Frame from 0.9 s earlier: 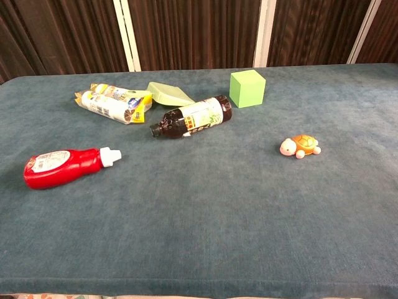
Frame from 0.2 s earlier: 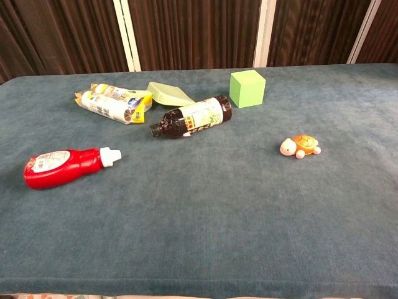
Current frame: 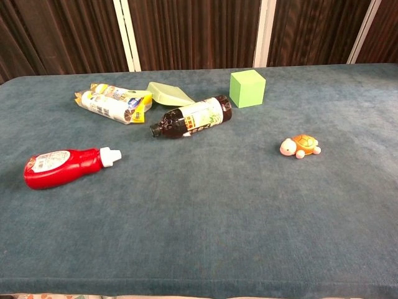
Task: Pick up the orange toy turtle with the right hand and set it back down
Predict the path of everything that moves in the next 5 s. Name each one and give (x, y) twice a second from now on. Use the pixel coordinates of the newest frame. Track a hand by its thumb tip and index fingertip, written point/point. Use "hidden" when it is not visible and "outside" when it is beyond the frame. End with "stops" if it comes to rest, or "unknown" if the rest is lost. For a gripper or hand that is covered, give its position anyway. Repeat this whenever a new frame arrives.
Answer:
orange toy turtle: (300, 146) (300, 146) (300, 146) (300, 146) (298, 146) (308, 138) (310, 135) (309, 141) stops
right robot hand: outside (376, 136)/(359, 101) (335, 141)/(321, 112) (312, 155)/(301, 129) (298, 157)/(293, 136) (300, 148)/(309, 132) (305, 145)/(311, 126) (317, 150)/(309, 121) (316, 149)/(309, 126) (310, 149)/(311, 134) (306, 145)/(316, 136)

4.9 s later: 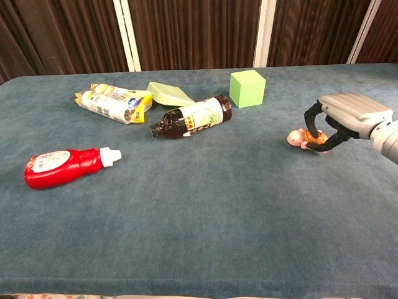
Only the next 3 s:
right robot hand: (307, 145)/(316, 136) (306, 144)/(317, 136) (312, 150)/(312, 130) (323, 155)/(311, 121) outside outside outside

